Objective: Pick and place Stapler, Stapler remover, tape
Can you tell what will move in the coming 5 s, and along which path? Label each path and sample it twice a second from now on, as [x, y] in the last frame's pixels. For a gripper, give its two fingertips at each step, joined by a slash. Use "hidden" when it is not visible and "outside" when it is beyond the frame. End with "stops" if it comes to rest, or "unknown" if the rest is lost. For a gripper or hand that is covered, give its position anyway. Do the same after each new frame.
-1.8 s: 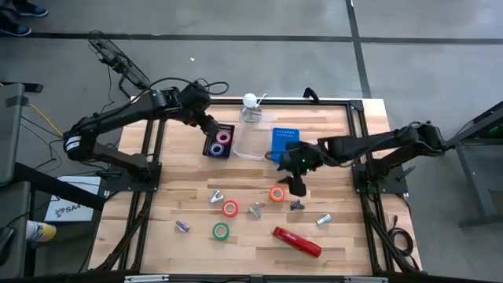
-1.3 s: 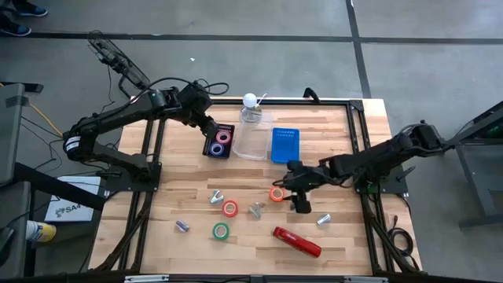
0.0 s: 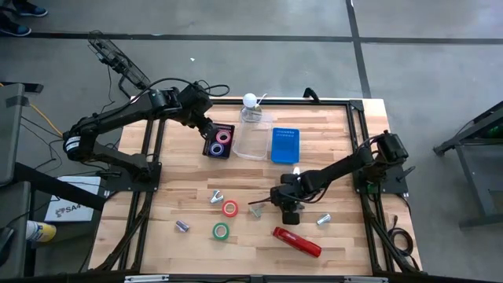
orange tape roll: hidden hidden [252, 164] [243, 140] [242, 138] [245, 138] [248, 137] [248, 135] [248, 132] [245, 129] [243, 127]
robot's left gripper: [208, 120]/[213, 125] [209, 120]/[214, 125] [224, 119]/[227, 125] [241, 128]/[239, 136] [248, 125]/[246, 134] [248, 125]/[246, 134] [251, 117]/[248, 127] [250, 113]/[247, 124] [250, 111]/[246, 122] [251, 110]/[248, 121] [251, 113]/[250, 115]
robot's right gripper: [281, 207]/[281, 205] [272, 200]/[271, 198] [252, 170]/[252, 169] [241, 148]/[241, 146] [239, 147]/[239, 145] [241, 153]/[241, 151] [245, 150]/[245, 149] [246, 152]/[246, 150] [248, 150]/[247, 148] [241, 145]/[241, 143] [239, 141]/[239, 139]

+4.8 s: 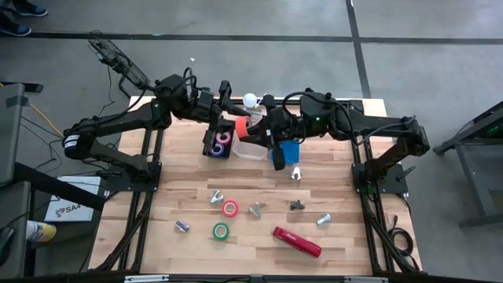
orange tape roll: [243, 127] [244, 127] [239, 121] [220, 118] [215, 136] [216, 145] stops
robot's left gripper: [251, 111]/[250, 118] [251, 115]/[251, 117] [246, 108]/[247, 110] [217, 114]/[218, 115] [210, 132]/[211, 133] [211, 141]/[212, 142] stops
robot's right gripper: [240, 143]/[239, 141] [240, 143]/[240, 137] [257, 132]/[258, 123] [269, 123]/[272, 115] [272, 124]/[275, 116] [274, 126]/[276, 118] stops

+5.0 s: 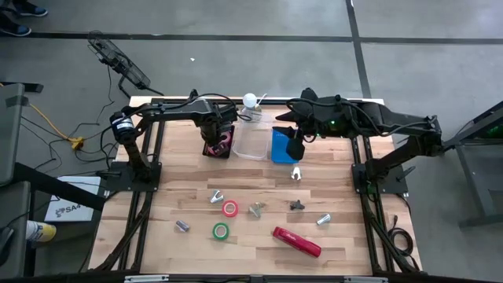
robot's left gripper: [212, 142]/[213, 143] [212, 147]/[212, 148] [213, 143]/[216, 149] [215, 134]/[219, 141] [218, 118]/[221, 126] [213, 109]/[217, 118] [213, 110]/[217, 118] [214, 115]/[217, 123] [207, 111]/[210, 119] stops
robot's right gripper: [274, 128]/[276, 120] [274, 128]/[276, 120] [274, 128]/[276, 120] [277, 131]/[280, 123] [285, 157]/[287, 150] [301, 200]/[304, 194] [306, 239]/[310, 233] [308, 240]/[310, 234] [303, 241]/[305, 239] [301, 251]/[301, 251] [312, 256]/[314, 251]

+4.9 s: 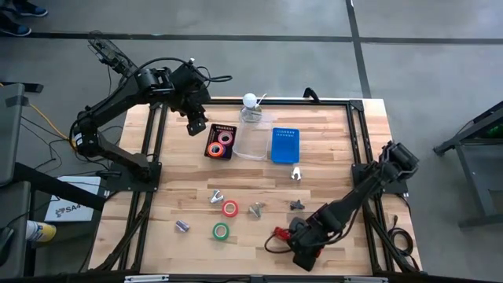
red stapler: [297, 242] [297, 242] [297, 242] [297, 242] [298, 241] [291, 229] [288, 200] [286, 161] [285, 131] [286, 136] [285, 141]
robot's right gripper: [311, 254]/[312, 252] [305, 258]/[312, 244] [304, 253]/[310, 238] [302, 253]/[308, 238] [304, 252]/[307, 242] [291, 240]/[295, 231] [287, 214]/[294, 207] [285, 164]/[294, 161] [282, 137]/[291, 136] [279, 141]/[289, 140] [279, 149]/[288, 150]

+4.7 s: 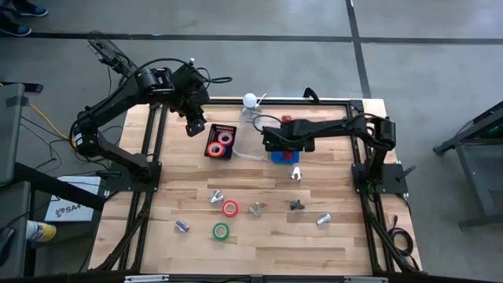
robot's right gripper: [283, 146]/[292, 146] [279, 150]/[287, 150] [279, 153]/[294, 153] [282, 142]/[298, 142] [287, 132]/[303, 131] [289, 139]/[304, 134] [299, 153]/[315, 150] [295, 166]/[312, 165] [290, 173]/[307, 176] [290, 172]/[306, 176] [290, 173]/[302, 176]

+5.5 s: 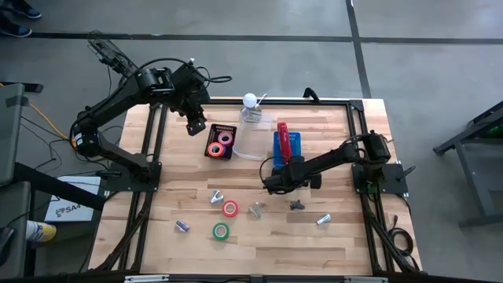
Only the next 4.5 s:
robot's right gripper: [294, 176]/[300, 177] [294, 185]/[298, 184] [290, 191]/[294, 190] [284, 187]/[288, 185] [261, 169]/[265, 166] [257, 145]/[260, 142] [253, 141]/[254, 138] [253, 143]/[254, 138] stops

